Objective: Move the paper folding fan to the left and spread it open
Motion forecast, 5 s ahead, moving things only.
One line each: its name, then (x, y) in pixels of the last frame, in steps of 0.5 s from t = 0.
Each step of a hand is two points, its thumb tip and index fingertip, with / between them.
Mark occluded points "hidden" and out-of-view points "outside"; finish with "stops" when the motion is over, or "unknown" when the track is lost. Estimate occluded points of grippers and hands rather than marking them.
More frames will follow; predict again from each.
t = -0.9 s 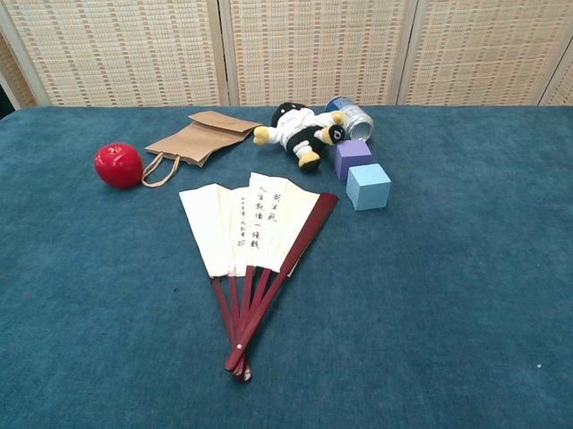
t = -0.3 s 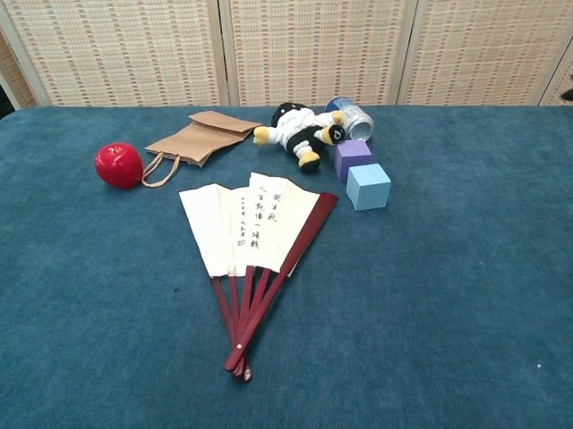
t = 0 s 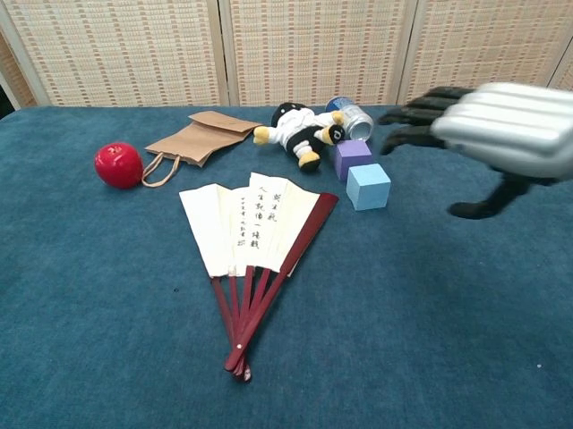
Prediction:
paper folding fan: (252, 243) (252, 243) (252, 243) (242, 243) (214, 231) (150, 150) (89, 104) (67, 104) (56, 98) (45, 91) (43, 89)
right robot hand: (451, 210)/(383, 152) (347, 246)/(303, 207) (313, 254)/(286, 224) (294, 257)/(273, 236) (259, 214)/(248, 199) (193, 110)/(187, 85) (114, 49)/(109, 13) (68, 50)/(62, 11) (56, 36)/(51, 3) (57, 10)/(51, 0) (57, 18)/(54, 0)
left robot hand: outside outside outside outside outside (35, 206)/(21, 223) (64, 204)/(58, 221) (69, 187)/(78, 196) (59, 180)/(74, 191) (57, 185)/(72, 193) (64, 173)/(81, 189)

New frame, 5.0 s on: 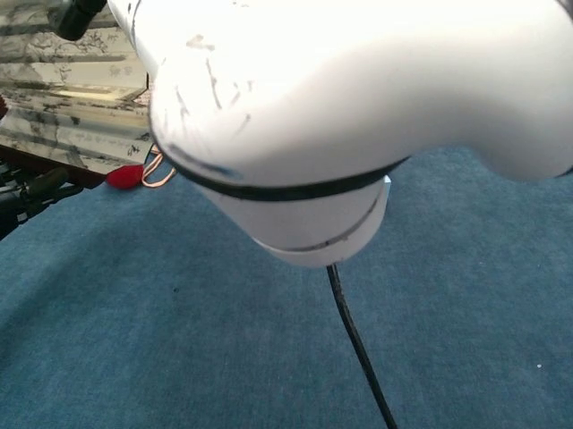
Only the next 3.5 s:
paper folding fan: (43, 89) (47, 85) (34, 60) (107, 68) (88, 133) (69, 183) (75, 223) (72, 273)
red apple: (124, 166) (119, 165) (119, 165) (118, 165) (107, 163) (91, 166) (89, 168) (89, 170)
right robot hand: (57, 18)/(54, 0) (79, 0)/(73, 0) outside (217, 2)/(206, 0) (268, 58)/(247, 64) (367, 133)/(336, 135) (454, 156)/(410, 139) (473, 164)/(418, 121)
left robot hand: (64, 173)/(81, 189) (27, 170)/(42, 187) (4, 136)/(14, 153) (0, 146)/(14, 163) outside outside outside outside

